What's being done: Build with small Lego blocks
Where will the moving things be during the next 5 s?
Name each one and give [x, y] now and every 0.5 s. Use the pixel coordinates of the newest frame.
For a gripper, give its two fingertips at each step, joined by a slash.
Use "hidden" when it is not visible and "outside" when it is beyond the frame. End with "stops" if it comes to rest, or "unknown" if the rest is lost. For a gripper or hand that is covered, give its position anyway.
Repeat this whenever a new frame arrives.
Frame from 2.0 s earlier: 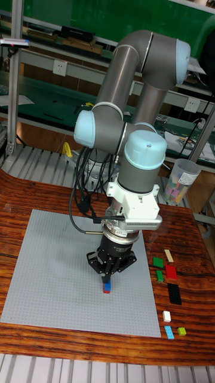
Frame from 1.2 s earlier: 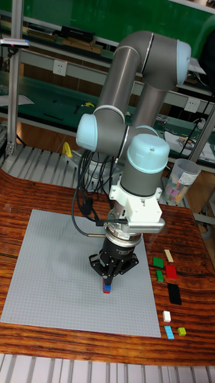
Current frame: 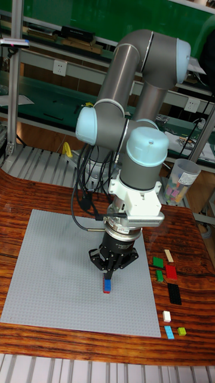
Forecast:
black robot gripper: [106, 278]/[109, 278] [105, 276]/[107, 276] [107, 276]/[110, 276] [110, 276]/[112, 276] [112, 276]/[115, 277] [124, 279]/[127, 279] [134, 281]/[137, 282] [141, 287]/[151, 287] [149, 292]/[165, 293] [153, 297]/[169, 298] [157, 304]/[174, 305]

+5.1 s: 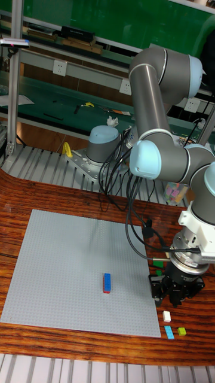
black robot gripper: [158, 305]/[175, 306] [161, 309]/[178, 311] [162, 313]/[179, 315] [162, 315]/[178, 317] [162, 316]/[178, 318] [162, 317]/[178, 319] [162, 316]/[178, 318] [163, 312]/[179, 314] [163, 312]/[178, 314] [163, 311]/[177, 312] [164, 311]/[177, 312]

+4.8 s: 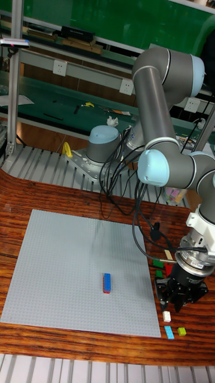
white Lego brick: [167, 316] [169, 317] [170, 317] [173, 314] [178, 308] [171, 301] [157, 294] [144, 287] [131, 284] [120, 281] [115, 280]
black robot gripper: [163, 309]/[177, 311] [165, 313]/[177, 314] [166, 317]/[176, 317] [169, 317]/[178, 317] [174, 310]/[182, 310] [168, 304]/[176, 304] [154, 297]/[162, 297] [140, 290]/[148, 290] [127, 286]/[136, 286] [116, 283]/[124, 284] [111, 282]/[120, 283]

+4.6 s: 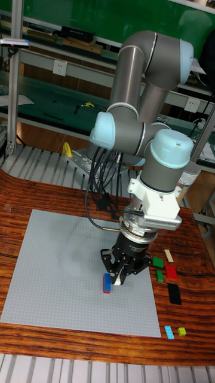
white Lego brick: [118, 280] [115, 279] [112, 279] [109, 278] [110, 277] [111, 277] [112, 277] [110, 279] [109, 282] stops
black robot gripper: [114, 282]/[122, 283] [111, 282]/[119, 283] [108, 281]/[116, 282] [105, 281]/[114, 282] [106, 280]/[115, 281] [108, 279]/[116, 280] [108, 279]/[116, 280] [106, 282]/[115, 283] [105, 284]/[113, 285] stops

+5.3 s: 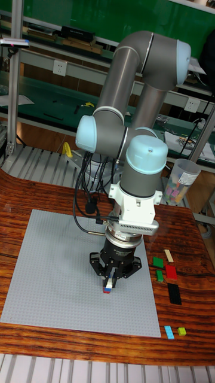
black robot gripper: [105, 286]/[114, 287] [103, 284]/[112, 285] [102, 283]/[111, 284] [102, 282]/[111, 283] [103, 283]/[113, 284] [105, 286]/[114, 287] stops

